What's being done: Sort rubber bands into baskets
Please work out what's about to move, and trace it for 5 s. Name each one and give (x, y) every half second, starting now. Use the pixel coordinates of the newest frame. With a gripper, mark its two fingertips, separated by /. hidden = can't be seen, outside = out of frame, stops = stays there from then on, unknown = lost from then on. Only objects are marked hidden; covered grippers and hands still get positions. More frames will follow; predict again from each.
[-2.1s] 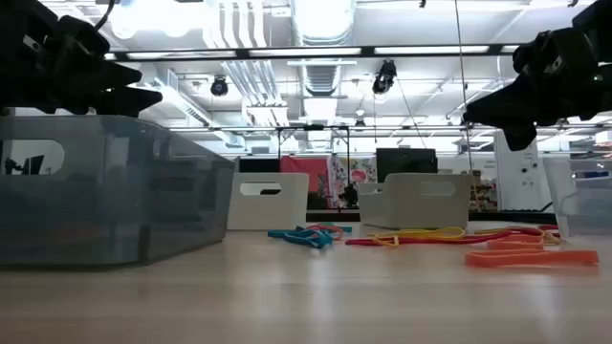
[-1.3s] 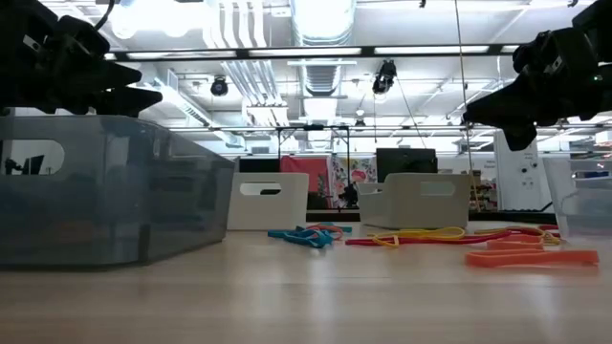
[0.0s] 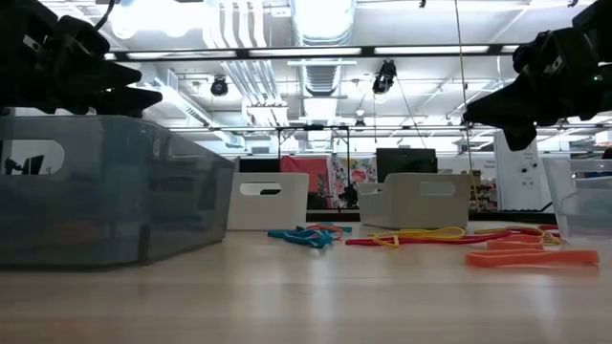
robot's left gripper: (158, 97)/(140, 80) (158, 97)/(140, 80) (158, 97)/(140, 80) (158, 97)/(140, 80) (158, 97)/(140, 80) (154, 35)/(133, 5) (153, 10)/outside (174, 80)/(170, 60) (174, 89)/(174, 76) stops
robot's right gripper: (467, 124)/(466, 128) (467, 124)/(466, 128) (467, 124)/(466, 128) (467, 123)/(466, 127) (467, 123)/(466, 127) (459, 79)/(457, 85) (441, 93)/(441, 97) (422, 101)/(423, 107) (436, 149)/(440, 151) (419, 185)/(423, 185) (418, 211)/(424, 210)

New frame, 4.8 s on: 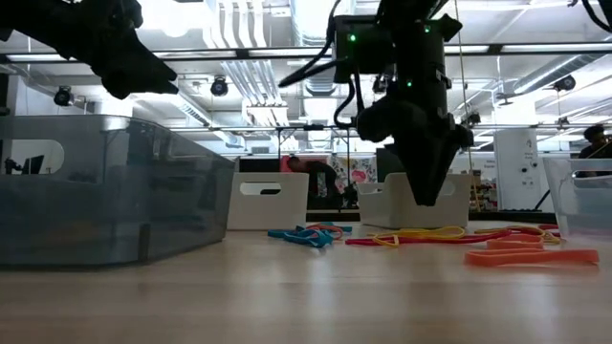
yellow rubber band: (411, 231) (411, 231) (411, 231) (404, 208) (382, 141) (361, 106) (382, 149) (389, 166) hidden hidden hidden
robot's left gripper: (176, 91)/(175, 80) (176, 91)/(175, 80) (176, 92)/(175, 82) (177, 93)/(175, 82) (178, 90)/(176, 79) (183, 88)/(182, 77) (188, 90)/(187, 79) stops
robot's right gripper: (422, 206)/(427, 205) (408, 222)/(417, 221) (414, 243)/(418, 241) (405, 199)/(405, 199) (363, 94)/(363, 94) (352, 76)/(352, 76) (381, 122)/(381, 122) (394, 159)/(394, 159) (405, 177)/(405, 177) (410, 189)/(410, 189) (408, 189)/(411, 187)

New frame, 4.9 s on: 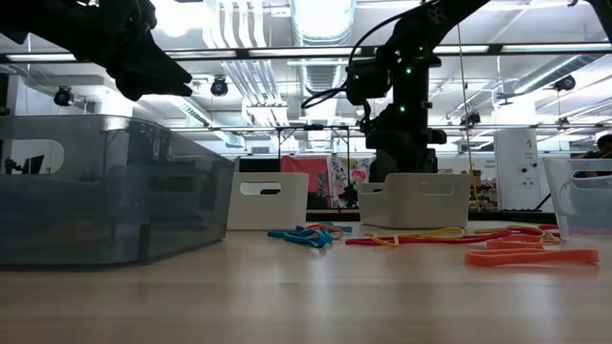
robot's left gripper: (190, 93)/(189, 82) (190, 93)/(190, 81) (189, 94)/(189, 79) (184, 104)/(183, 89) (157, 142)/(153, 139) (177, 146)/(176, 146) (171, 173)/(164, 175) (176, 196)/(169, 199) (178, 208)/(170, 211) (177, 219)/(169, 222) (171, 221)/(171, 221)
robot's right gripper: (409, 188)/(411, 188) (395, 164)/(401, 164) (351, 64)/(355, 70) (356, 49)/(356, 54) (360, 33)/(358, 37) (367, 35)/(365, 38) (369, 40)/(367, 43) (371, 44)/(369, 47) (373, 49)/(370, 52) stops

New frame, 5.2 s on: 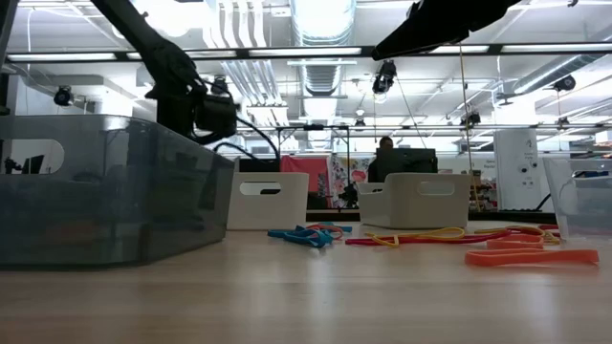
red rubber band: hidden hidden (155, 89) (148, 115) (137, 184) (133, 219) (132, 234) stops
robot's left gripper: (170, 213)/(170, 213) (179, 156)/(179, 156) (155, 94)/(155, 94) (121, 108)/(121, 108) (114, 160)/(114, 160) (117, 172)/(116, 172) (124, 169)/(111, 171) (172, 96)/(157, 96) (170, 75)/(159, 75) (182, 75)/(174, 77) (189, 82)/(183, 84)
robot's right gripper: (375, 53)/(372, 56) (375, 52)/(372, 55) (373, 49)/(370, 52) (370, 43)/(368, 48) (371, 49)/(370, 55) (371, 48)/(370, 55) (371, 47)/(370, 54) (351, 65)/(352, 74) (309, 86)/(315, 92) (323, 150)/(334, 153) (319, 179)/(329, 181)

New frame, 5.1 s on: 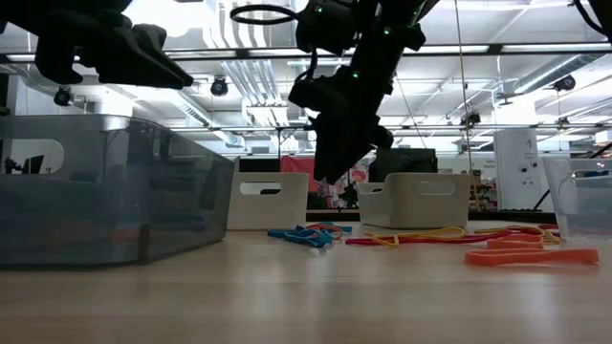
blue rubber band: (338, 229) (338, 229) (337, 229) (336, 229) (388, 183) (466, 114) (523, 64) hidden hidden hidden hidden
robot's left gripper: (189, 82)/(183, 85) (189, 83)/(183, 85) (188, 85)/(182, 87) (188, 85)/(182, 87) (188, 86)/(181, 88) (191, 75)/(185, 76) (195, 59)/(190, 59) (195, 59)/(190, 59) (195, 59)/(190, 59) (194, 63)/(188, 62) (186, 71)/(183, 67)
robot's right gripper: (319, 179)/(328, 181) (340, 192)/(338, 190) (344, 230)/(342, 226) (344, 234)/(344, 234) (345, 170)/(345, 170) (427, 57)/(427, 57) (586, 53)/(586, 53) outside outside outside (429, 89)/(426, 98)

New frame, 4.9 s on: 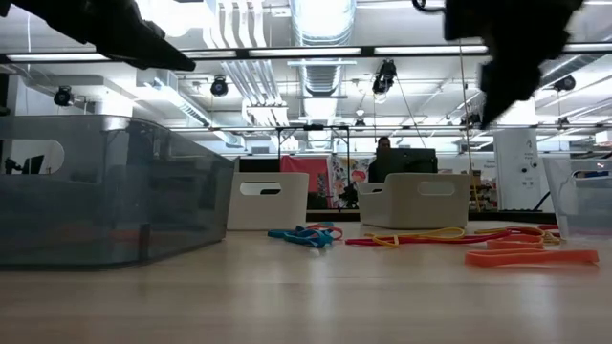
robot's left gripper: (192, 67)/(187, 63) (158, 86)/(156, 80) (141, 94)/(143, 88) (88, 138)/(92, 136) (103, 155)/(105, 155) (89, 187)/(91, 187) (79, 202)/(85, 203) (78, 208)/(88, 211) (64, 224)/(73, 227) (71, 225)/(71, 225) (97, 191)/(97, 191)
robot's right gripper: (470, 108)/(468, 120) (383, 70)/(387, 67) (383, 71)/(387, 69) (357, 93)/(359, 93) stops

